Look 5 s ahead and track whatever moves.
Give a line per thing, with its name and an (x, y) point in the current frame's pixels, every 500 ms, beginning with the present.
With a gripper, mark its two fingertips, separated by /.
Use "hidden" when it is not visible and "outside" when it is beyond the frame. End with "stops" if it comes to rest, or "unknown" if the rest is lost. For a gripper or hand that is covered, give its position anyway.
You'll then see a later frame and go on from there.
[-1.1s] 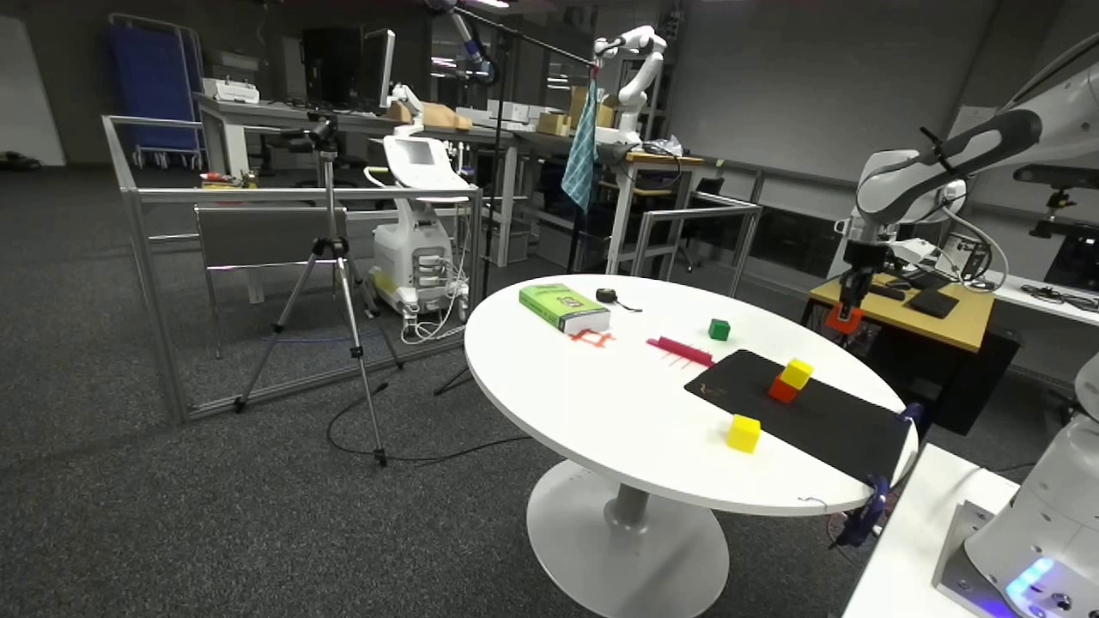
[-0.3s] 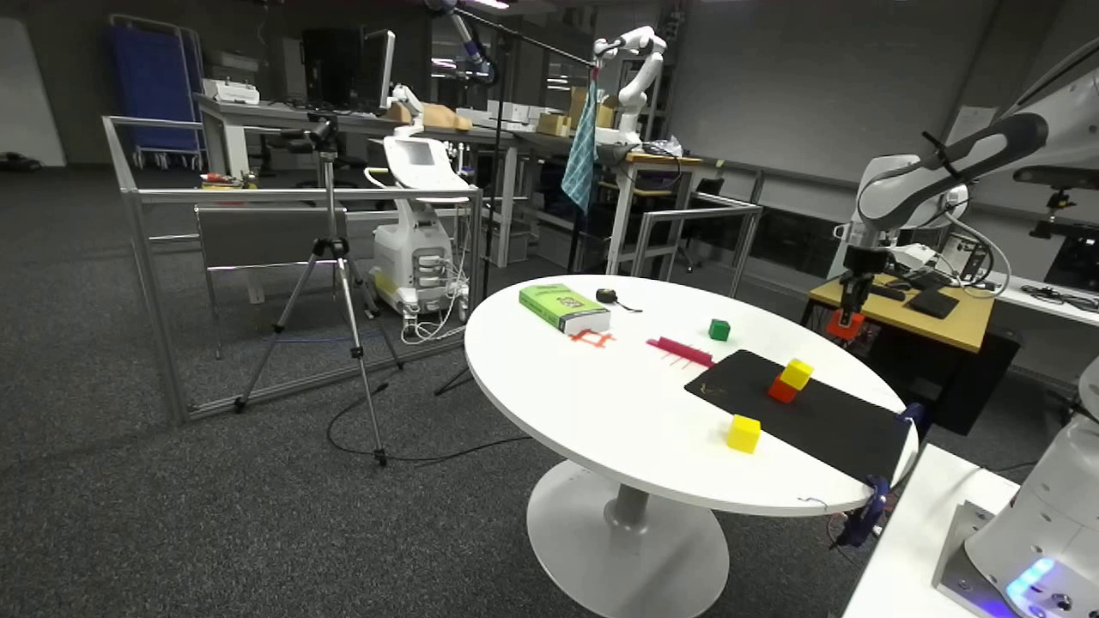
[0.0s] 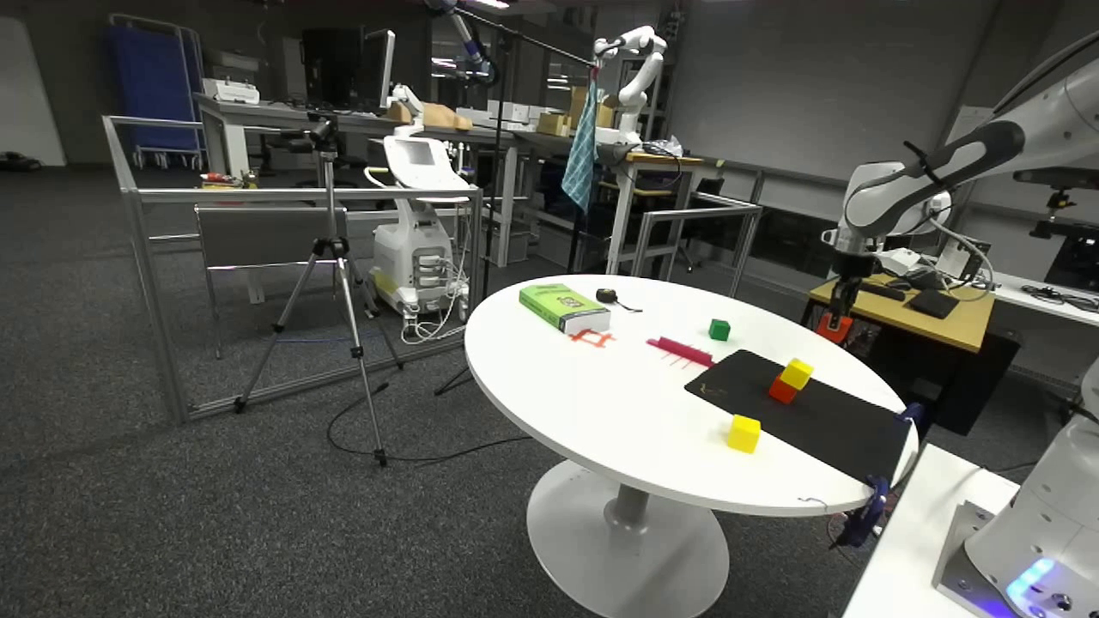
orange-red cube: (833, 328) (826, 330) (824, 331) (819, 336) (814, 340) (811, 345) (809, 347) stops
gripper: (840, 323)/(834, 329) (832, 326)/(825, 332) (831, 326)/(824, 333) (826, 331)/(820, 338) (819, 336)/(814, 342) (817, 341)/(811, 348) (816, 343)/(810, 350) (813, 343)/(808, 350) stops

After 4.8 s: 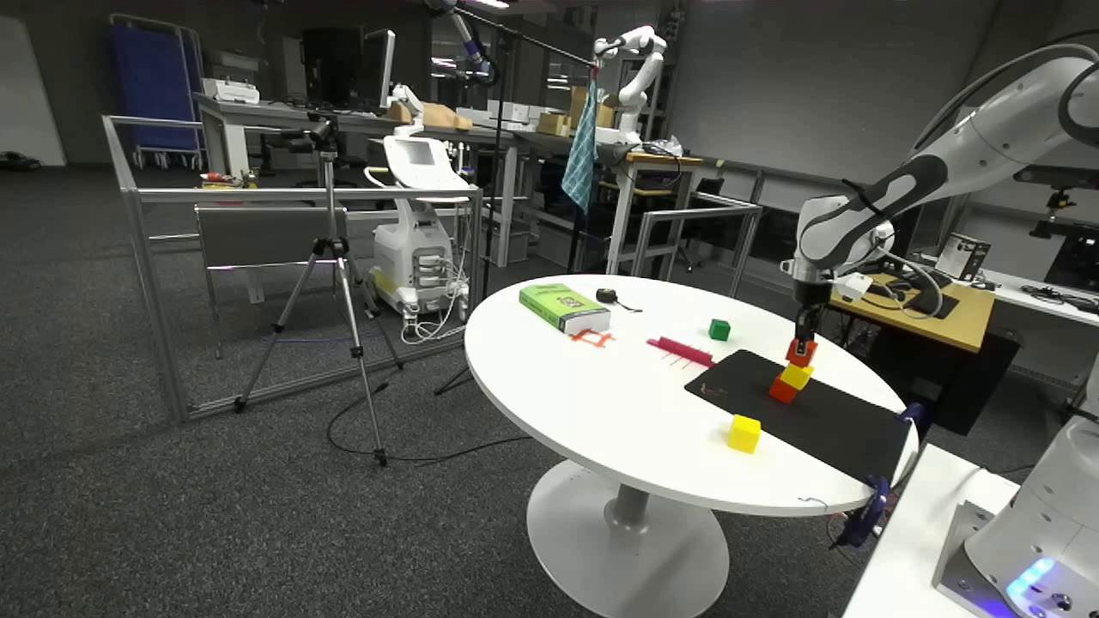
gripper: (807, 347)/(802, 354) (808, 347)/(802, 354) (809, 347)/(804, 354) (809, 348)/(804, 355) (809, 349)/(804, 356) (810, 348)/(803, 356) (812, 343)/(802, 355) (809, 340)/(799, 352) (803, 325)/(795, 337) (809, 342)/(802, 357) (817, 355)/(812, 374)

